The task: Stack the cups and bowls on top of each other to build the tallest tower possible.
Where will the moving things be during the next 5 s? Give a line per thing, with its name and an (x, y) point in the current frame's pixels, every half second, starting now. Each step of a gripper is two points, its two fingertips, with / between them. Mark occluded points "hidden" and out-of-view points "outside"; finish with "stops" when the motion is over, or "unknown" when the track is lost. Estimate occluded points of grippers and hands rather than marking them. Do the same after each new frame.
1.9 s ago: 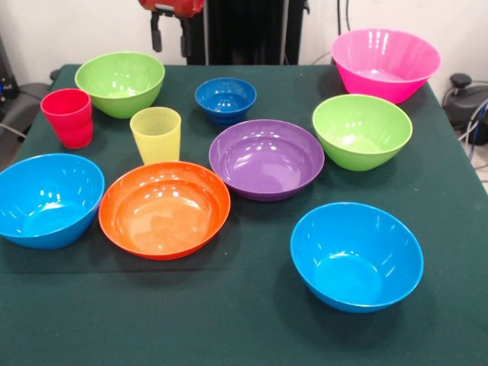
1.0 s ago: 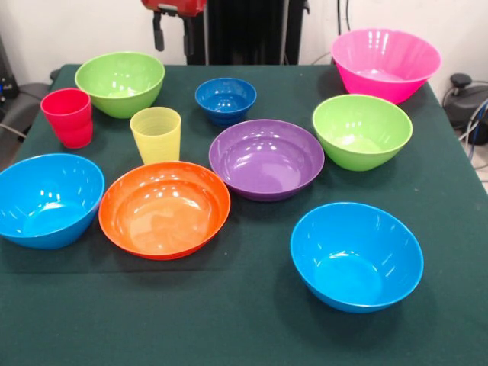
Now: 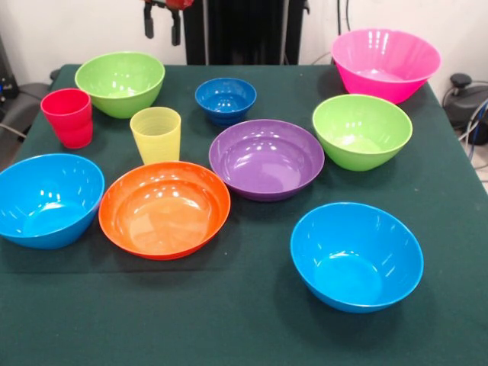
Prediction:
green bowl: (120, 84) (120, 84) (120, 84) (120, 84) (120, 84) (120, 84) (119, 84) (118, 85) (118, 85) (113, 85) (108, 84)
gripper: (174, 43)/(155, 38) (181, 45)/(163, 39) (194, 57)/(176, 52) (198, 60)/(180, 55) (194, 59)/(176, 54) (184, 60)/(166, 54) (177, 65)/(159, 60) (178, 69)/(160, 63) (179, 69)/(161, 64) (170, 66)/(152, 60) (164, 60)/(145, 54)

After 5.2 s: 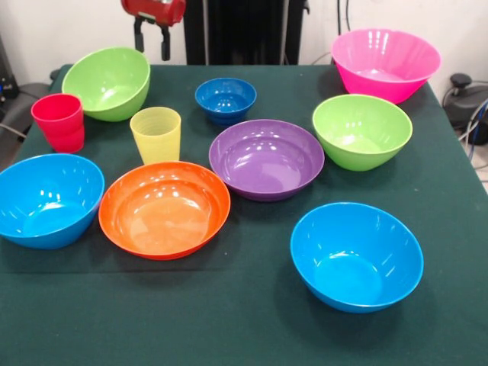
green bowl: (108, 84) (117, 87) (117, 87) (117, 87) (117, 87) (117, 87) (118, 86) (122, 84) (124, 83) (121, 84) (117, 85)
gripper: (164, 58)/(146, 52) (167, 58)/(148, 52) (169, 60)/(150, 54) (172, 61)/(154, 55) (172, 61)/(153, 55) (165, 62)/(147, 57) (160, 69)/(142, 63) (169, 74)/(150, 69) (171, 75)/(153, 70) (168, 75)/(150, 69) (162, 76)/(144, 71)

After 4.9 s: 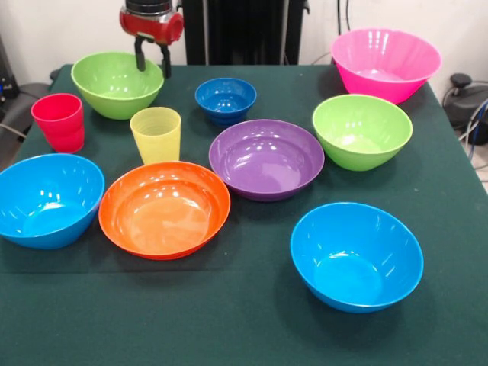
green bowl: (117, 85) (115, 85) (113, 85) (113, 85) (113, 85) (117, 80) (123, 73) (123, 74) (121, 73) (114, 71) (112, 69)
gripper: (164, 76)/(146, 71) (163, 78)/(145, 73) (165, 79)/(147, 74) (166, 79)/(148, 74) (166, 79)/(148, 74) (163, 78)/(152, 75) (158, 76)/(158, 76) (161, 76)/(161, 76) (158, 76)/(158, 76) (144, 66)/(144, 66) (141, 55)/(141, 55)

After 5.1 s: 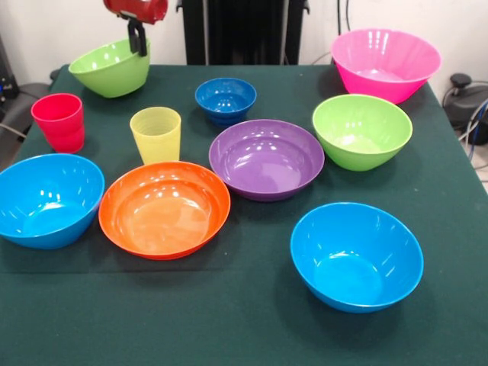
green bowl: (112, 69) (113, 69) (117, 68) (129, 66) (135, 66) (137, 66) (138, 65) (140, 60) (139, 57) (139, 56) (153, 73)
gripper: (141, 54)/(141, 54) (142, 54)/(142, 54) (145, 53)/(145, 53) (151, 41)/(151, 41) (152, 36)/(152, 36) (152, 36)/(152, 36) (153, 36)/(153, 36) (156, 31)/(156, 31) (153, 27)/(153, 27) (154, 27)/(151, 26) (164, 30)/(145, 25)

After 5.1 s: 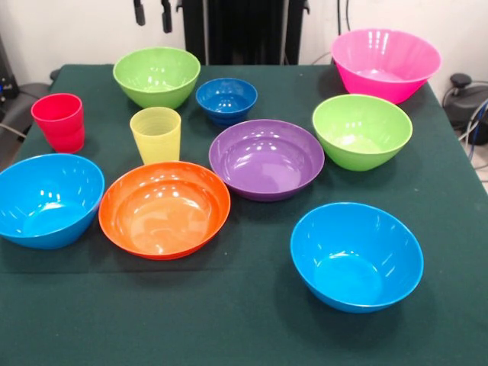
gripper: (167, 31)/(148, 25) (170, 31)/(150, 26) (192, 38)/(172, 33) (218, 48)/(197, 45) (219, 48)/(199, 44) (210, 43)/(191, 40) (213, 39)/(193, 37) (212, 37)/(191, 36) (204, 32)/(184, 30) (202, 27)/(182, 23) (205, 30)/(185, 27)

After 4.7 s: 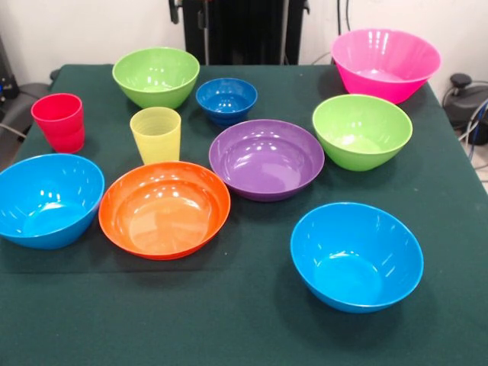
gripper: (202, 27)/(182, 23) (206, 32)/(186, 28) (208, 43)/(189, 40) (211, 47)/(192, 44) (212, 49)/(193, 46) (204, 46)/(186, 43) (196, 42)/(178, 39) (196, 41)/(178, 40) (200, 45)/(181, 45) (199, 51)/(180, 50) (199, 51)/(180, 50)

